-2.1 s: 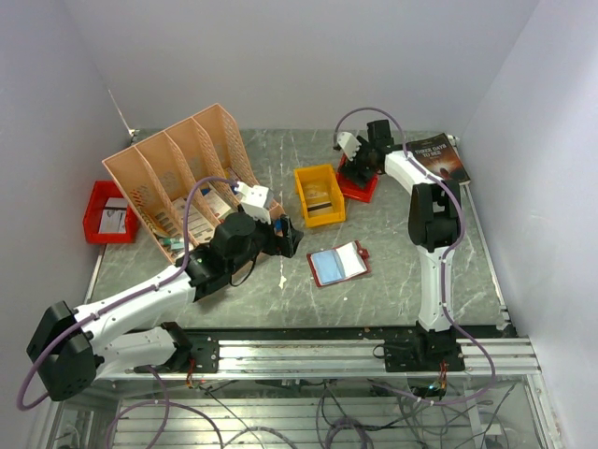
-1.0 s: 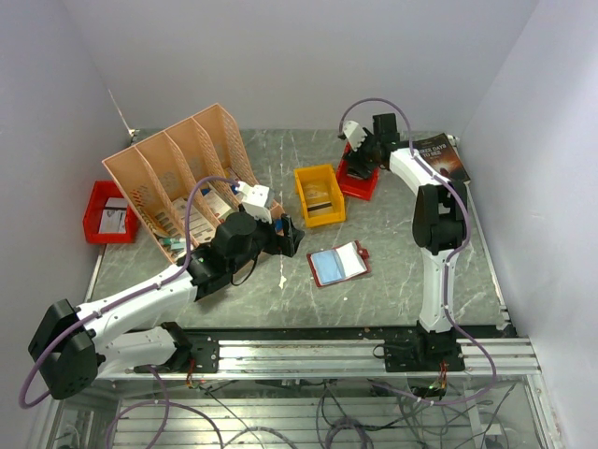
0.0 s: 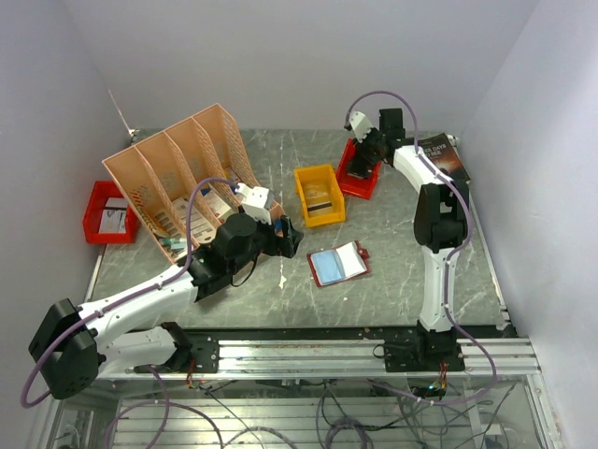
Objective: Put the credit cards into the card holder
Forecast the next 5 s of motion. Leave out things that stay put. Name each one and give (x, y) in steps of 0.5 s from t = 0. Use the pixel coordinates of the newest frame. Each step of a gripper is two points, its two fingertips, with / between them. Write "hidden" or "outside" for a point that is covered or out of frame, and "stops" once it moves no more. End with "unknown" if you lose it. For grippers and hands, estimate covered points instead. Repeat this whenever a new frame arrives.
black credit card: (362, 160) (364, 154) (354, 187) (342, 237) (342, 263) (339, 262) (336, 264) (335, 269) (336, 270) (330, 272) (314, 248)
robot's left gripper: (274, 226)/(300, 233) (273, 225)/(299, 232) (277, 233)/(298, 240) (281, 246)/(293, 262) (297, 253)/(308, 270) (296, 251)/(310, 269) (309, 258)/(320, 266) (322, 267)/(331, 277) (330, 279)/(331, 281) (326, 282)/(326, 282) (315, 260)/(315, 260)
robot's right gripper: (365, 155)/(369, 149) (365, 151)/(366, 150) (361, 157)/(362, 156) (352, 238)/(351, 236) (352, 261)/(351, 259) (349, 258)/(349, 257) (344, 265)/(343, 264) (341, 268)/(341, 267) (341, 269)/(341, 268) (345, 266)/(341, 248) (333, 227)/(335, 205)

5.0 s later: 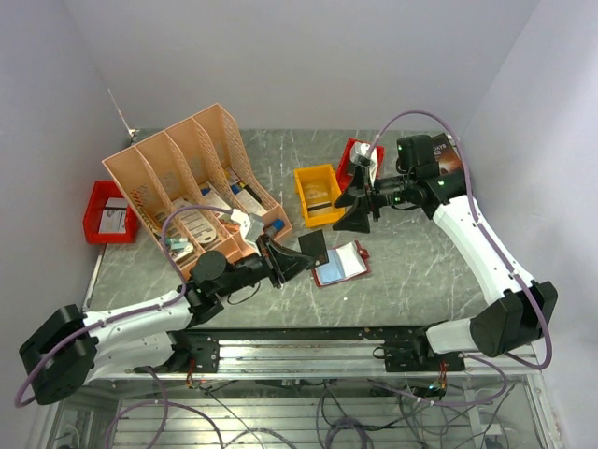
black credit card: (313, 246) (313, 246) (315, 245) (315, 244) (317, 249) (332, 250) (344, 252) (347, 255) (349, 258) stops
robot's left gripper: (314, 259)/(314, 259) (315, 257)/(315, 257) (316, 256)/(316, 256) (314, 254)/(314, 254) (316, 259)/(316, 259) (307, 253)/(309, 257) (292, 264)/(297, 266) (310, 274)/(316, 275) (316, 272)/(322, 272) stops
robot's right gripper: (333, 226)/(334, 205) (327, 242)/(324, 222) (321, 237)/(319, 229) (321, 241)/(319, 235) (320, 242)/(319, 239) (323, 249)/(323, 248) (351, 245)/(351, 245) (353, 254)/(353, 254) (350, 248)/(350, 248) stops

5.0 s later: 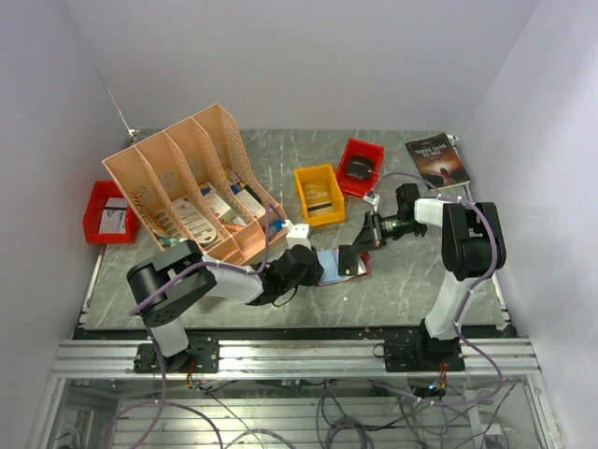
black credit card: (349, 260) (347, 261) (345, 263) (343, 264) (341, 265) (338, 266) (337, 267) hidden hidden hidden hidden
robot's left gripper: (317, 269)/(322, 270) (317, 269)/(321, 270) (317, 269)/(321, 270) (317, 269)/(322, 269) (317, 269)/(322, 269) (318, 268)/(323, 269) (317, 268)/(323, 269) (337, 271)/(343, 272) (348, 270)/(355, 271) (349, 268)/(355, 270) (344, 267)/(350, 268)
robot's right gripper: (349, 250)/(349, 251) (349, 249)/(350, 249) (345, 253)/(345, 253) (344, 255)/(344, 255) (341, 255)/(342, 255) (338, 257)/(338, 258) stops

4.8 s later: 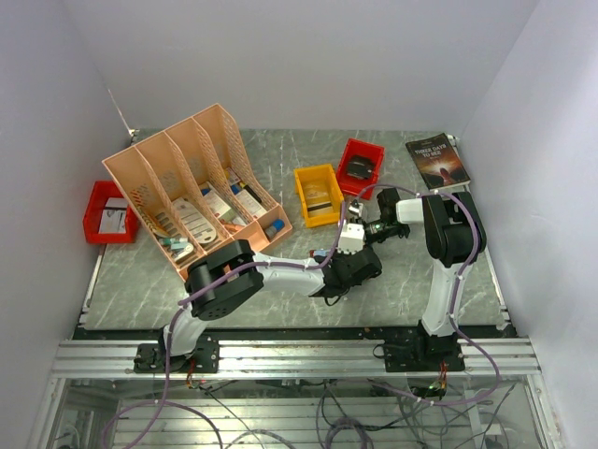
black credit card: hidden hidden hidden hidden hidden (328, 255) (327, 255) (333, 258) (340, 261) stops
red card holder with clear sleeves: (340, 266) (340, 264) (340, 263) (340, 261) (339, 261) (339, 261) (338, 261) (344, 261) (350, 261) stops
robot's left gripper: (346, 268)/(353, 269) (342, 266)/(349, 267) (340, 262)/(347, 263) (338, 258)/(345, 258) (336, 253)/(343, 254) (311, 248)/(318, 250) (306, 255)/(307, 256) (315, 263)/(317, 264) (323, 272)/(325, 272) (323, 269)/(324, 270) (330, 269)/(331, 270)
robot's right gripper: (336, 257)/(337, 258) (335, 256)/(337, 258) (335, 254)/(338, 256) (340, 246)/(344, 248) (349, 234)/(353, 234) (357, 224)/(358, 223) (350, 257)/(350, 256) (350, 257)/(350, 256) (354, 253)/(354, 252) (351, 250)/(352, 249) (346, 249)/(347, 248)

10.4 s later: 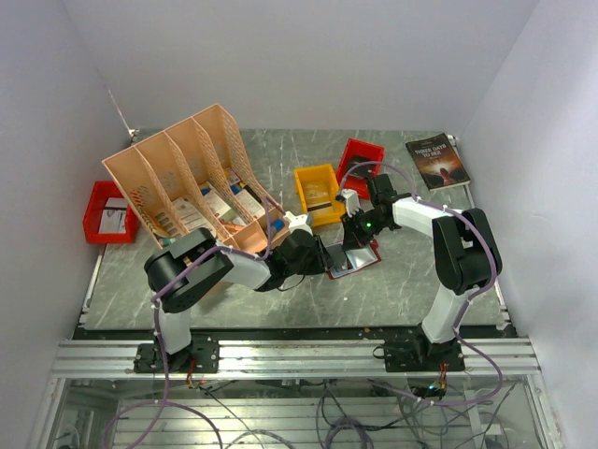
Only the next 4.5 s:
black credit card: (339, 258) (340, 258) (343, 255) (346, 252) (350, 247) (354, 244) (358, 241) (367, 239) (371, 239) (366, 241)
red card holder with clear sleeves: (351, 257) (352, 257) (354, 255) (356, 253) (359, 249) (362, 246) (364, 243) (364, 243) (361, 244) (357, 245)
robot's left gripper: (329, 263)/(335, 262) (331, 261)/(337, 261) (334, 258)/(340, 257) (342, 252)/(347, 252) (348, 248)/(354, 247) (353, 243)/(359, 243) (360, 239)/(366, 239) (368, 234)/(373, 233) (371, 231)/(377, 231) (355, 231)/(361, 232)
robot's right gripper: (343, 249)/(344, 248) (342, 248)/(344, 247) (345, 242)/(348, 239) (352, 235)/(355, 233) (358, 233)/(360, 231) (362, 232)/(364, 231) (376, 228)/(379, 227) (382, 231)/(392, 228) (380, 240)/(384, 239) (383, 231)/(390, 227)

